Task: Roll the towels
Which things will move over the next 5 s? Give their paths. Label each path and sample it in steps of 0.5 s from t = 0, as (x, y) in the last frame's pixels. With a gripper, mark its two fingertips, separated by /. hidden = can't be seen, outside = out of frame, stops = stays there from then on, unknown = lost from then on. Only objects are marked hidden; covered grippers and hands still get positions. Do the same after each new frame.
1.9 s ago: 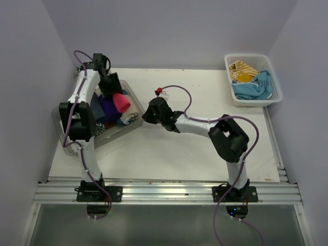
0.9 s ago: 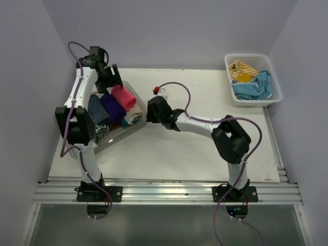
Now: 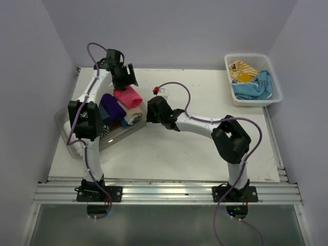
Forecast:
rolled pink towel: (128, 96) (128, 96) (128, 96) (128, 99) (128, 98) (128, 96) (125, 90) (123, 83) (120, 70) (120, 67) (121, 66)
clear plastic bin of rolled towels: (100, 119) (100, 119) (101, 120) (101, 120) (102, 120) (102, 119) (100, 113) (98, 105) (99, 95) (99, 93) (100, 92)
blue printed towel: (254, 88) (254, 88) (254, 88) (254, 88) (254, 88) (254, 88) (254, 88) (254, 88) (254, 88) (252, 89) (239, 83)
robot's left gripper: (126, 89)/(138, 85) (125, 89)/(137, 85) (135, 85)/(147, 83) (135, 97)/(147, 95) (134, 84)/(147, 81) (123, 131)/(134, 130) (116, 147)/(125, 144) (109, 125)/(117, 123) (115, 107)/(124, 105) (117, 105)/(126, 103) (105, 120)/(113, 118)
robot's right gripper: (148, 116)/(155, 116) (148, 116)/(155, 116) (148, 117)/(155, 116) (149, 117)/(156, 117) (147, 115)/(160, 115) (170, 100)/(184, 102) (174, 106)/(188, 107) (195, 97)/(209, 100) (234, 80)/(246, 87) (241, 88)/(241, 88) (257, 55)/(257, 55)

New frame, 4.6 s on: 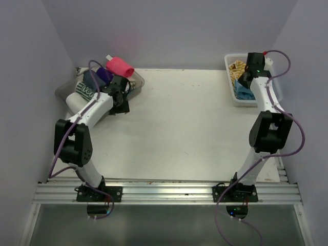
blue printed towel: (251, 89) (234, 82) (194, 113) (191, 122) (191, 122) (189, 121) (186, 121) (183, 120) (178, 118) (171, 108) (136, 108)
robot's left gripper: (116, 114)/(125, 112) (104, 119)/(112, 117) (106, 104)/(115, 101) (143, 112)/(155, 112) (176, 130)/(186, 132) (183, 133)/(188, 134) (188, 126)/(188, 126) (159, 109)/(159, 109) (155, 107)/(155, 107) (142, 88)/(142, 88) (120, 79)/(120, 79)
robot's right gripper: (244, 84)/(244, 84) (253, 47)/(253, 47) (205, 84)/(211, 86) (203, 114)/(214, 117) (216, 123)/(228, 127) (216, 124)/(228, 128) (215, 126)/(227, 130) (205, 131)/(215, 134) (202, 130)/(204, 130) (216, 98)/(216, 98) (227, 93)/(228, 93)

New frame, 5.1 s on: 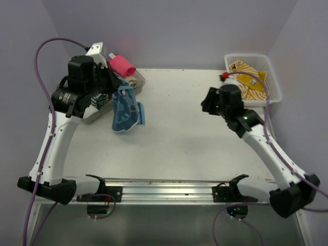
blue printed towel: (127, 109) (126, 111) (125, 111) (125, 112) (155, 120) (171, 124) (171, 124) (171, 124) (171, 124) (171, 121) (172, 109)
robot's left gripper: (121, 81)/(121, 81) (118, 85)/(118, 85) (115, 86)/(115, 86) (115, 87)/(115, 87) (133, 93)/(133, 93) (129, 96)/(141, 95) (158, 124)/(166, 127) (162, 126)/(169, 128) (163, 126)/(165, 127) (163, 126)/(163, 126) (153, 110)/(154, 110)
robot's right gripper: (202, 103)/(208, 104) (148, 128)/(158, 126) (140, 127)/(150, 125) (146, 121)/(146, 121) (196, 126)/(196, 126) (212, 138)/(212, 138) stops

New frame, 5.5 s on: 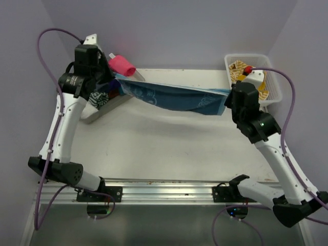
blue printed towel: (173, 96) (175, 105) (173, 136) (166, 134) stops
robot's left gripper: (112, 74)/(113, 73) (104, 90)/(105, 90) (105, 119)/(105, 119) (116, 120)/(116, 119) (117, 124)/(117, 124) (118, 143)/(119, 143) (118, 144)/(119, 144) (113, 144)/(124, 140) (144, 128)/(150, 127) (141, 128)/(146, 127) (128, 123)/(134, 122)
robot's right gripper: (233, 93)/(233, 93) (252, 105)/(252, 105) (239, 129)/(239, 129) (214, 120)/(214, 120) (214, 122)/(214, 122) (217, 134)/(217, 134) (216, 140)/(216, 140) (212, 140)/(222, 142) (181, 123)/(183, 124) (188, 127)/(190, 128) (204, 127)/(206, 128)

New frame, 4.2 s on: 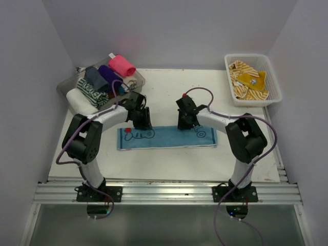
blue printed towel: (167, 137) (165, 137) (165, 136) (165, 136) (165, 136) (165, 136) (168, 135) (166, 134) (160, 135) stops
robot's left gripper: (146, 129)/(151, 128) (138, 127)/(143, 126) (123, 127)/(129, 126) (118, 127)/(124, 125) (115, 128)/(121, 126) (115, 140)/(121, 138) (135, 140)/(140, 139) (132, 138)/(136, 137) (134, 140)/(134, 140) stops
robot's right gripper: (179, 128)/(182, 128) (198, 127)/(200, 128) (205, 130)/(208, 130) (213, 127)/(219, 129) (208, 135)/(215, 137) (211, 135)/(211, 135) (209, 121)/(209, 121) (168, 128)/(168, 128) (148, 130)/(148, 130) (142, 132)/(142, 132) (139, 134)/(140, 134)

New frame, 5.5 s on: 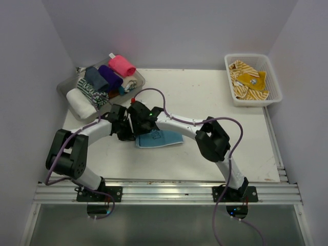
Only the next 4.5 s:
blue printed towel: (158, 136) (157, 136) (158, 135) (161, 133) (171, 137) (173, 142) stops
robot's left gripper: (133, 139)/(134, 139) (128, 132)/(130, 131) (135, 132)/(136, 131) (134, 127)/(135, 127) (148, 137)/(149, 137) (155, 110)/(157, 110) (155, 128)/(155, 128) (159, 129)/(159, 129) (160, 121)/(160, 121) (158, 127)/(158, 127)
robot's right gripper: (135, 134)/(140, 133) (168, 124)/(171, 124) (176, 127)/(178, 127) (180, 128)/(182, 128) (191, 137)/(193, 138) (185, 156)/(188, 156) (181, 131)/(183, 131) (173, 123)/(174, 122) (178, 120)/(179, 120) (178, 125)/(182, 125)

